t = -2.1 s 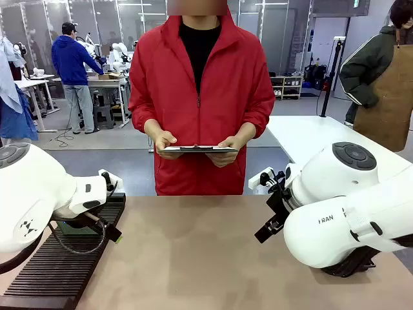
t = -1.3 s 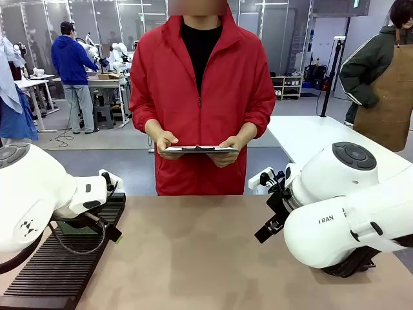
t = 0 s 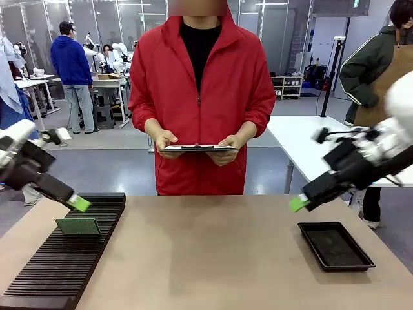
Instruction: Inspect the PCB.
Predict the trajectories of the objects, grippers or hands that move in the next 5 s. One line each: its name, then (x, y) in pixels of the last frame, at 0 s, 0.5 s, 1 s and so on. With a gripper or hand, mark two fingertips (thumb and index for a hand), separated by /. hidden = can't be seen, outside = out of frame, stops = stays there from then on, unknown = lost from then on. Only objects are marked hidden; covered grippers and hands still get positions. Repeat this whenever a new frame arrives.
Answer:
hand on the left: (177, 139)/(182, 152) (177, 139)/(183, 152) (178, 138)/(185, 150) (179, 137)/(187, 149) (180, 136)/(189, 148) (180, 136)/(189, 147) (180, 136)/(189, 148) (180, 136)/(188, 149) (179, 137)/(185, 150) stops
hand on the right: (219, 144)/(206, 152) (219, 143)/(206, 152) (223, 141)/(206, 150) (230, 139)/(208, 149) (231, 138)/(209, 147) (231, 138)/(209, 147) (232, 139)/(210, 147) (232, 139)/(210, 149) stops
robot's left gripper: (83, 207)/(76, 206) outside/(3, 212) outside outside outside outside (29, 222)/(17, 203) (32, 230)/(25, 210) (33, 231)/(28, 209) (47, 229)/(55, 203) (50, 227)/(61, 203)
robot's right gripper: (310, 209)/(297, 206) (379, 219)/(384, 201) outside outside stops

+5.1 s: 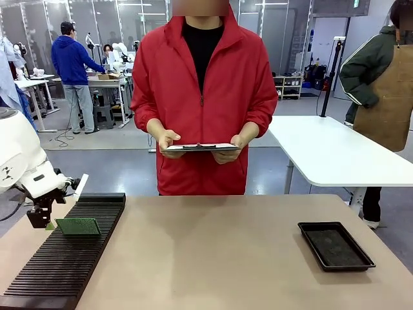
green circuit board: (78, 227) (78, 227) (78, 226) (78, 223) (76, 208) (75, 197) (76, 198) (86, 185) (102, 164) (116, 152) (122, 152)
hand on the left: (180, 138)/(184, 153) (180, 138)/(184, 154) (180, 138)/(184, 154) (180, 138)/(184, 154) (180, 138)/(184, 154) (180, 138)/(184, 153) (180, 137)/(185, 152) (180, 137)/(186, 151) (180, 136)/(188, 149) (181, 136)/(189, 149) (182, 135)/(191, 148)
robot's left gripper: (51, 228)/(62, 204) (61, 231)/(68, 214) (66, 229)/(70, 222) (67, 229)/(67, 227) (64, 214)/(65, 213) (62, 208)/(62, 207) (65, 211)/(65, 211) (71, 198)/(71, 198) (95, 172)/(95, 173) (123, 154)/(123, 155) (126, 154)/(127, 154)

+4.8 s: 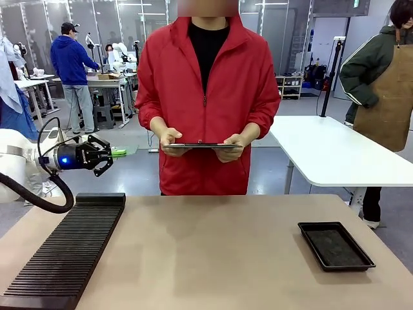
green circuit board: (122, 151) (122, 152) (122, 152) (122, 152) (122, 152) (122, 152) (123, 152) (127, 152) (132, 152) (150, 136) (184, 108)
black clipboard with paper: (203, 145) (206, 144) (210, 141) (210, 142) (211, 143) (210, 143) (206, 141) (204, 142) (203, 144) (207, 149) (205, 143)
hand on the left: (181, 136)/(190, 149) (184, 134)/(192, 147) (186, 133)/(194, 145) (163, 138)/(169, 149) (141, 143)/(143, 153) (127, 147)/(127, 156) (127, 147)/(126, 156) (131, 147)/(129, 156) (136, 147)/(134, 156) (154, 130)/(149, 139) (178, 103)/(180, 112)
hand on the right: (225, 142)/(213, 149) (227, 141)/(216, 148) (230, 139)/(218, 145) (231, 139)/(221, 147) (232, 139)/(224, 149) (230, 138)/(223, 148) (226, 135)/(217, 144) (225, 137)/(217, 146) (226, 139)/(219, 150) (229, 143)/(223, 155) (230, 139)/(223, 150)
robot's left gripper: (127, 154)/(127, 155) (126, 155)/(126, 156) (126, 155)/(126, 156) (126, 155)/(126, 156) (126, 155)/(126, 156) (126, 155)/(126, 156) (126, 155)/(127, 156) (126, 151)/(127, 160) (122, 144)/(126, 167) stops

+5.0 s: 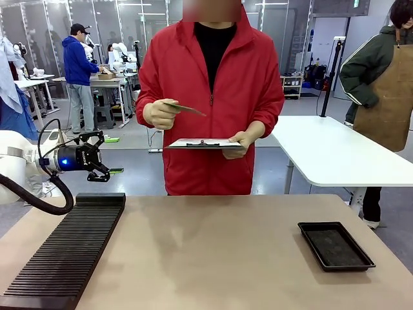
green circuit board: (184, 108) (197, 110) (211, 112) (210, 112) (212, 110) (212, 108) (212, 110) (219, 111) (245, 109) (274, 120) (272, 138)
black clipboard with paper: (205, 143) (206, 143) (208, 143) (207, 142) (207, 142) (207, 140) (209, 141) (214, 142) (228, 143) (234, 147) (230, 151)
dark pen: (202, 141) (204, 141) (205, 140) (205, 140) (205, 139) (205, 137) (207, 138) (211, 139) (225, 141) (233, 143) (227, 149)
hand on the left: (178, 103)/(180, 112) (188, 105)/(191, 114) (199, 107)/(203, 116) (197, 110)/(204, 119) (198, 112)/(204, 115) (198, 110)/(202, 105) (198, 112)/(201, 104) (204, 112)/(209, 107) (231, 108)/(237, 114) (265, 119)/(267, 125) (266, 134)/(265, 142)
hand on the right: (230, 139)/(223, 150) (231, 139)/(224, 150) (232, 139)/(225, 149) (231, 139)/(225, 149) (231, 138)/(224, 148) (232, 137)/(223, 145) (233, 138)/(225, 147) (237, 138)/(229, 148) (247, 139)/(239, 149) (251, 141)/(242, 151) (252, 143)/(240, 157)
robot's left gripper: (120, 142)/(124, 169) (120, 142)/(124, 169) (120, 142)/(124, 169) (84, 172)/(87, 201) (11, 196)/(23, 230) outside outside stops

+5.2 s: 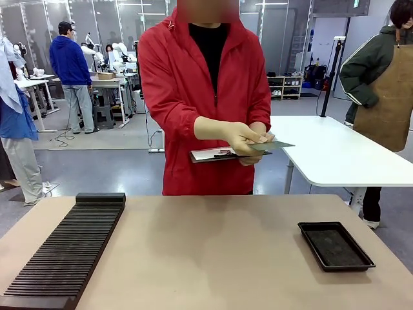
green circuit board: (271, 145) (271, 137) (274, 135) (275, 135) (273, 136) (271, 136) (268, 136) stops
black clipboard with paper: (229, 153) (238, 152) (242, 151) (242, 150) (241, 150) (239, 151) stops
dark pen: (225, 151) (232, 150) stops
hand on the left: (266, 139)/(265, 149) (267, 135)/(271, 140) (270, 133)/(274, 138) (271, 133)/(275, 138) (269, 133)/(274, 139) (266, 134)/(271, 139) (263, 134)/(268, 139) (261, 134)/(266, 140) (261, 133)/(263, 142) stops
hand on the right: (252, 144)/(239, 160) (263, 146)/(248, 159) (268, 146)/(252, 158) (268, 146)/(252, 157) (267, 146)/(251, 157) (265, 146)/(249, 157) stops
robot's right gripper: outside outside (397, 176)/(411, 131) (340, 157)/(348, 111) (305, 158)/(307, 116) (279, 159)/(280, 119) (267, 154)/(267, 127) (264, 144)/(264, 137) stops

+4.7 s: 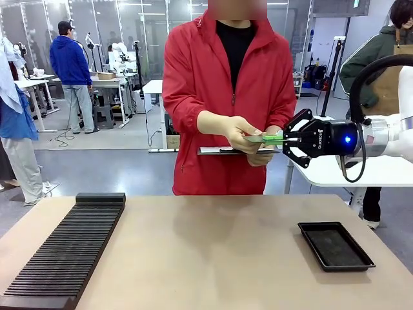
green circuit board: (266, 139) (266, 139) (266, 139) (270, 134) (326, 144) (341, 184) (357, 224) (347, 233) (338, 238) (333, 238) (332, 238)
black clipboard with paper: (237, 150) (237, 150) (236, 151) (225, 152) (216, 152) (220, 148) (225, 143) (206, 140) (200, 140) stops
dark pen: (233, 149) (234, 149) (232, 149) (223, 150) (214, 150) (217, 145) (221, 139) (198, 125) (190, 124) (189, 129) (185, 131)
hand on the left: (261, 133)/(262, 143) (261, 133)/(262, 143) (259, 132)/(261, 144) (241, 121)/(248, 154) (228, 122)/(238, 151) (224, 130)/(235, 144) (220, 139)/(232, 136) (197, 121)/(203, 127) (193, 121)/(195, 127) (191, 127)/(194, 131) (186, 129)/(189, 134)
hand on the right: (262, 147)/(247, 157) (263, 147)/(248, 157) (261, 147)/(247, 158) (245, 141)/(236, 159) (238, 144)/(229, 156) (242, 140)/(233, 151) (245, 137)/(236, 146) (231, 135)/(219, 143) (225, 136)/(213, 144) stops
robot's right gripper: (264, 141)/(264, 140) (264, 141)/(264, 140) (264, 141)/(264, 140) (273, 136)/(273, 135) (337, 149)/(337, 148) (389, 206)/(389, 205) (365, 237)/(364, 237) (351, 249)/(350, 248) (338, 249)/(337, 249) (334, 248)/(333, 247) (332, 249)/(332, 248)

